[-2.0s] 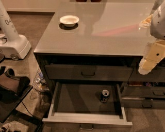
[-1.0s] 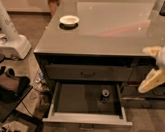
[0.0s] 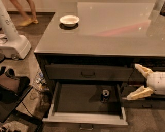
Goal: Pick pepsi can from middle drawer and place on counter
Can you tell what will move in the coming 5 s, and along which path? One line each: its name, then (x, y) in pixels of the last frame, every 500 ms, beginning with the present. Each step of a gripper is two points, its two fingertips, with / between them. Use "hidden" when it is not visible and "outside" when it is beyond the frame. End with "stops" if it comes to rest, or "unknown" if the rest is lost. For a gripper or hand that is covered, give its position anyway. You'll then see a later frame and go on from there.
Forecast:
robot gripper: (135, 65)/(128, 98) (133, 66)/(126, 99) (125, 71)/(119, 101) (119, 77)/(116, 105) (114, 81)/(112, 108) (111, 82)/(109, 108) (108, 84)/(106, 108) (105, 85)/(104, 108) (102, 86)/(101, 104) (100, 90)/(100, 101) (100, 91)/(100, 100)

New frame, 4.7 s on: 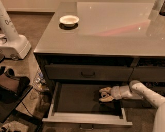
blue pepsi can: (104, 98) (104, 98) (103, 98) (105, 91) (108, 79) (113, 65) (117, 50) (117, 38) (118, 35) (118, 35) (117, 37)
robot gripper: (100, 91)/(100, 100) (100, 91)/(100, 100) (100, 91)/(99, 99) (101, 82)/(101, 91) (104, 69)/(104, 76) (109, 53)/(108, 59) (113, 37)/(112, 42) (114, 24)/(112, 29) (115, 21)/(112, 27) (115, 21)/(112, 28) (114, 23)/(111, 31)

